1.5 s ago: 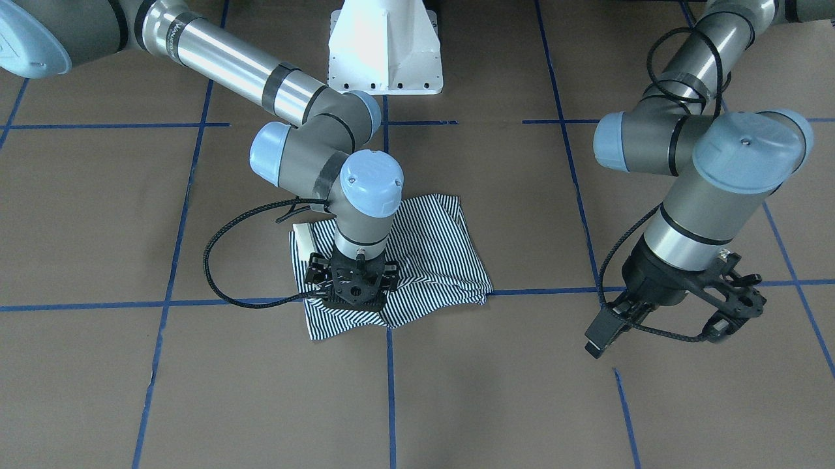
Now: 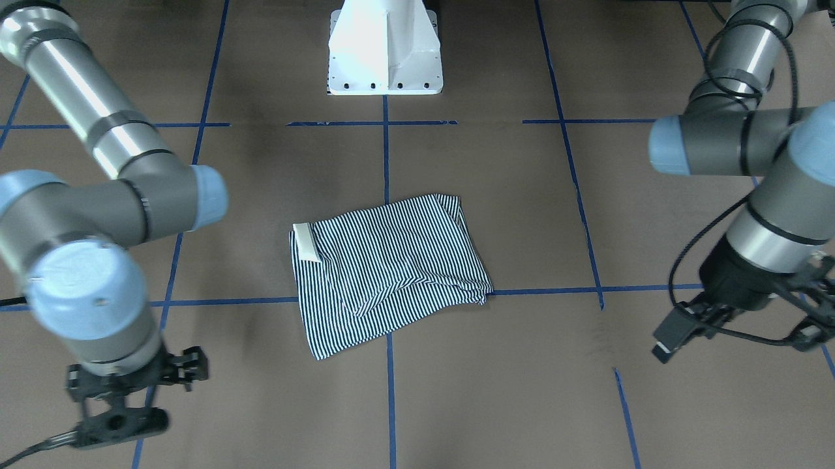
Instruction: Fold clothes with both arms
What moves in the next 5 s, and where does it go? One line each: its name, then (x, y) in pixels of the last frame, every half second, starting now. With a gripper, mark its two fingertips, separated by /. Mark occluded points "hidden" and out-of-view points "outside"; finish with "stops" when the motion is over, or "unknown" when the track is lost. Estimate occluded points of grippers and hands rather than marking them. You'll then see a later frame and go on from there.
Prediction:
robot's left gripper: (700, 336)/(658, 357) outside/(820, 323) outside outside outside outside stops
robot's right gripper: (192, 389)/(121, 402) outside outside outside outside outside outside outside outside stops

